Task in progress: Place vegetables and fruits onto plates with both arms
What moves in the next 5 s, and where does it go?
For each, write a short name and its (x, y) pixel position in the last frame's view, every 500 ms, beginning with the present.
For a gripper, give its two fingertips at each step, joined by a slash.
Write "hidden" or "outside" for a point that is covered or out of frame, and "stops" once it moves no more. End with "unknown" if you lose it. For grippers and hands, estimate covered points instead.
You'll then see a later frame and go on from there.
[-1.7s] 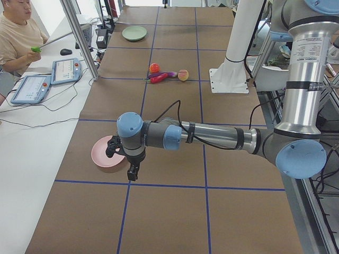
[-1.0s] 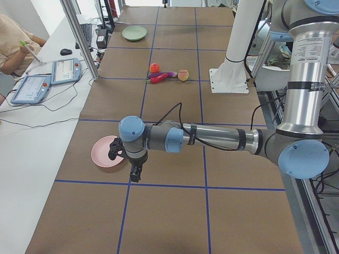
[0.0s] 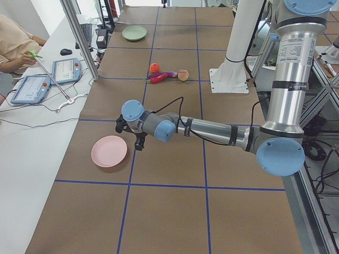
purple eggplant: (163, 75) (163, 75) (163, 75) (163, 75) (163, 75) (163, 75) (163, 75) (163, 75) (163, 75) (151, 75) (138, 76)
robot's left gripper: (142, 146)/(147, 131) (152, 113)/(155, 100) (163, 89)/(165, 78) (173, 79)/(174, 70) (175, 77)/(176, 69) (177, 78)/(178, 70) (175, 78)/(176, 70) (171, 78)/(172, 70) (171, 79)/(172, 72) (169, 74)/(169, 71) (153, 70)/(152, 66)

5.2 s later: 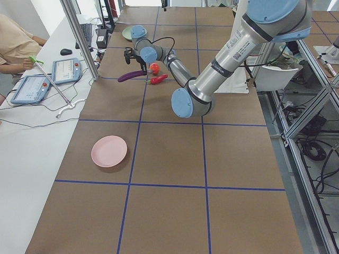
purple eggplant: (133, 76) (122, 106) (111, 137) (107, 149) (105, 151) (103, 152) (104, 151) stops
round red fruit: (155, 68) (155, 68) (155, 68) (155, 68) (155, 68) (155, 68) (155, 68) (155, 68) (155, 68) (151, 61) (139, 37)
robot's left gripper: (146, 75)/(145, 72) (131, 107)/(131, 103) (122, 140)/(122, 136) (115, 154)/(116, 149) (109, 151)/(111, 138) (112, 137)/(113, 124) (123, 122)/(121, 110) (129, 116)/(127, 105) (135, 109)/(133, 99) (151, 90)/(147, 81) (162, 80)/(158, 72)
robot's right gripper: (165, 12)/(163, 8) (166, 20)/(162, 17) (163, 33)/(158, 31) (160, 39)/(157, 36) (159, 52)/(159, 49) (154, 65)/(157, 60) (152, 68)/(155, 63) (152, 68)/(155, 64) (153, 70)/(156, 66) (149, 65)/(152, 62) (137, 39)/(140, 36)

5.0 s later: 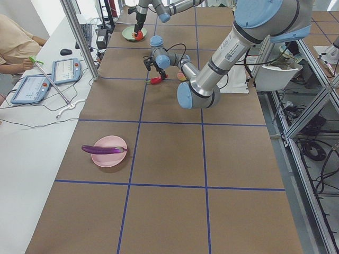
red chili pepper: (157, 80) (154, 79) (148, 80) (136, 87) (125, 111) (115, 130) (109, 139) (107, 144) stops
round red fruit: (138, 35) (137, 28) stops
robot's left gripper: (163, 80)/(158, 72) (164, 80)/(161, 75) (154, 76)/(152, 74) (143, 88)/(141, 85) (133, 114)/(132, 111) (120, 136)/(120, 133) (110, 141)/(110, 138) (106, 136)/(107, 126) (108, 128)/(108, 117) (121, 124)/(120, 112) (140, 123)/(139, 110)
robot's right gripper: (136, 38)/(139, 35) (132, 25)/(135, 20) (135, 28)/(138, 23) (136, 29)/(139, 23) (143, 37)/(146, 33) (163, 52)/(166, 50) (181, 63)/(183, 60) (183, 70)/(186, 65) (181, 73)/(185, 69) (181, 75)/(184, 70) (180, 76)/(184, 72)

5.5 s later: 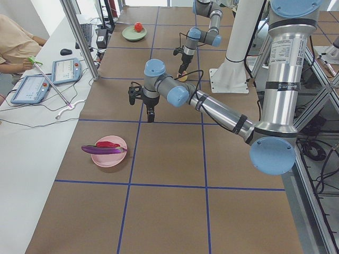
yellow-pink peach: (183, 75) (164, 61) (150, 50) (146, 43) (141, 36) (138, 32) stops
robot's left gripper: (149, 122)/(148, 108) (151, 121)/(150, 107) (153, 124)/(153, 110) (153, 124)/(153, 110) (152, 122)/(152, 108) (152, 121)/(152, 107) (153, 126)/(155, 112) (158, 139)/(162, 125) (159, 150)/(163, 135) (156, 161)/(160, 144) (154, 159)/(158, 142)
robot's right gripper: (180, 78)/(183, 74) (168, 70)/(172, 66) (144, 47)/(148, 42) (136, 35)/(140, 30) (135, 33)/(139, 28) (134, 32)/(138, 26) (140, 25)/(144, 21) (156, 16)/(158, 13) (163, 11)/(164, 7) (167, 8)/(167, 4) (168, 11)/(168, 6)

